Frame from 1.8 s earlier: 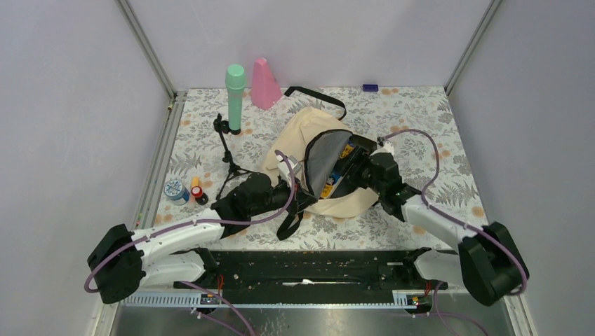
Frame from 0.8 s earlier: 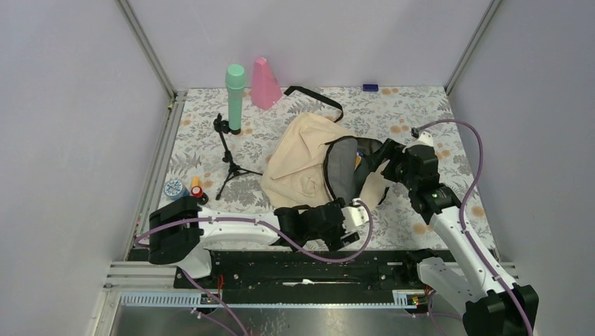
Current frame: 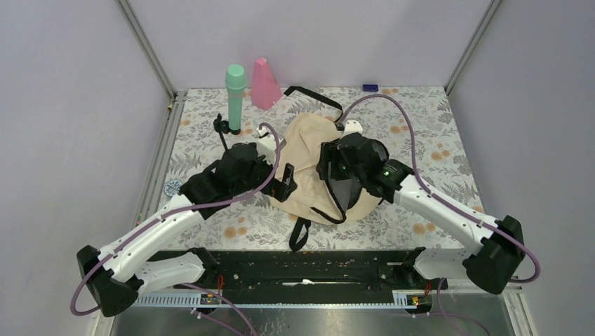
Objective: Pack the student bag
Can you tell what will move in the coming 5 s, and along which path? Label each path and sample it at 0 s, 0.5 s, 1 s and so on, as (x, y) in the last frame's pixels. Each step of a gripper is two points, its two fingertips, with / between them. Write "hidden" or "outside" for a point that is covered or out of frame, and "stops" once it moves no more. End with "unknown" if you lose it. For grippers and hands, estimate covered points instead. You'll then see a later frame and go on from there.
beige backpack: (327, 167) (327, 167) (328, 167) (329, 168) (329, 168) (330, 167) (335, 163) (339, 162) stops
robot's left gripper: (274, 171)/(297, 186) (264, 168)/(289, 181) (261, 168)/(286, 180) (267, 180)/(291, 186) (287, 202)/(309, 203) (297, 203)/(317, 205) (291, 169)/(309, 173) (287, 146)/(310, 150) (318, 164)/(340, 175) (334, 187)/(354, 202) (328, 187)/(348, 201)
robot's right gripper: (318, 167)/(336, 165) (325, 171)/(333, 170) (371, 164)/(379, 165) (383, 151)/(409, 161) (378, 144)/(395, 154) (381, 158)/(381, 158) (372, 182)/(372, 182) (363, 189)/(380, 196) (386, 168)/(400, 178) (378, 149)/(387, 153) (374, 149)/(383, 154)

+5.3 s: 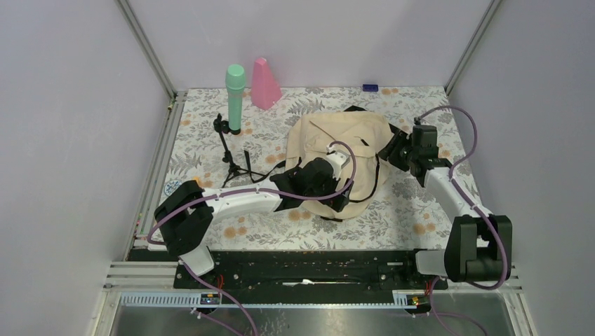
robot's left gripper: (327, 187)/(348, 200) (321, 185)/(343, 198) (318, 186)/(340, 197) (316, 186)/(338, 197) (314, 185)/(337, 197) (315, 185)/(337, 196) (315, 185)/(338, 195) (319, 184)/(338, 192) (338, 184)/(340, 185) (349, 178)/(350, 179) (342, 175)/(354, 183)
robot's right gripper: (379, 153)/(389, 159) (376, 158)/(387, 162) (374, 151)/(383, 153) (372, 151)/(373, 151) (373, 157)/(373, 157) (370, 164)/(370, 164) (368, 168)/(368, 168) (367, 173)/(367, 173) (368, 174)/(368, 174) (364, 177)/(364, 177) (366, 177)/(381, 179)

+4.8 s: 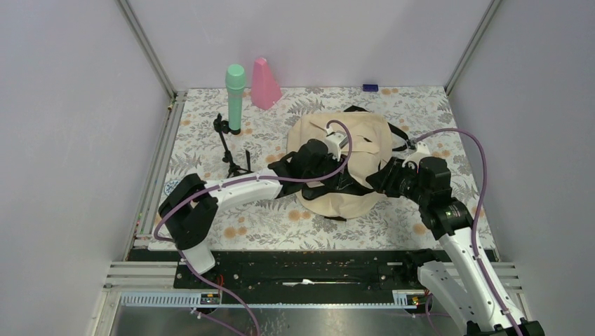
robot's left gripper: (347, 177)/(353, 181) (329, 175)/(347, 186) (332, 177)/(350, 188) (332, 181)/(351, 190) (331, 180)/(350, 188) (328, 179)/(347, 184) (329, 179)/(347, 184) (329, 178)/(347, 183) (310, 162)/(330, 169) (299, 177)/(317, 186) (320, 184)/(333, 195)
robot's right gripper: (366, 178)/(374, 179) (371, 177)/(387, 181) (373, 183)/(380, 187) (376, 184)/(380, 186) (379, 186)/(379, 186) (384, 193)/(384, 193) (377, 197)/(377, 197) (355, 200)/(355, 200) (339, 193)/(339, 193) (329, 186)/(329, 186) (332, 179)/(339, 181)

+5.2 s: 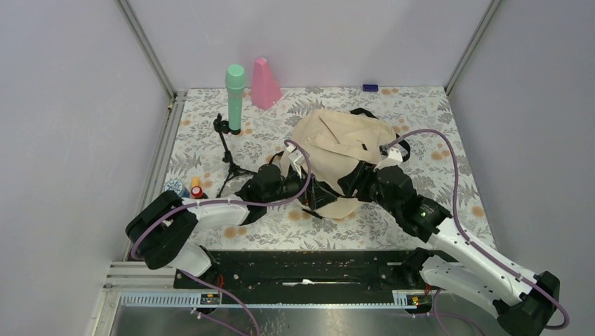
beige backpack: (341, 162) (341, 162) (341, 162) (341, 162) (342, 160) (346, 164) (350, 167) stops
robot's left gripper: (325, 187)/(337, 197) (329, 190)/(340, 202) (328, 191)/(332, 195) (331, 193)/(331, 193) (330, 192)/(330, 192) (324, 181)/(324, 182) (312, 176)/(313, 177) (329, 183)/(341, 198) (341, 181)/(349, 191) (345, 184)/(351, 191) (350, 189)/(350, 189)
robot's right gripper: (339, 180)/(354, 183) (347, 183)/(366, 186) (347, 186)/(368, 189) (347, 193)/(366, 200) (352, 191)/(352, 191) (370, 189)/(370, 189) (385, 193)/(385, 193) stops

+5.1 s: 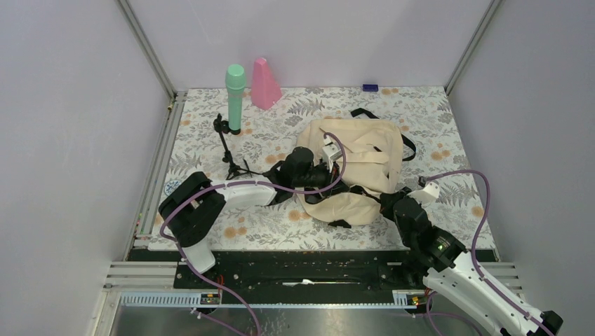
robot's left gripper: (350, 188)/(350, 188) (338, 183)/(338, 183) (331, 185)/(337, 192) (320, 186)/(333, 199) (324, 195)/(337, 209) (343, 218)/(352, 231) (343, 227)/(353, 242) (342, 227)/(353, 245) (342, 228)/(352, 247) (340, 229)/(350, 248) (335, 232)/(345, 252)
robot's right gripper: (384, 195)/(384, 195) (392, 196)/(392, 196) (393, 192)/(401, 196) (377, 186)/(404, 186) (347, 197)/(366, 190) (355, 199)/(371, 195) (362, 213)/(376, 214) (360, 211)/(376, 209) (355, 215)/(373, 210) (356, 217)/(374, 211) (363, 213)/(374, 209)

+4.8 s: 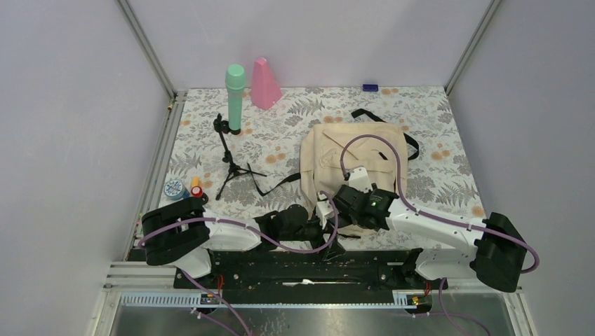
robot's left gripper: (336, 232)/(346, 251) (335, 230)/(346, 249) (336, 204)/(348, 213) (349, 214)/(356, 221) (351, 211)/(359, 222) (353, 217)/(357, 223) (354, 217)/(356, 221) (354, 216)/(356, 219) (352, 218)/(356, 225) (351, 216)/(354, 221) (355, 215)/(355, 216)
robot's right gripper: (361, 213)/(376, 208) (367, 210)/(367, 210) (361, 205)/(361, 205) stops

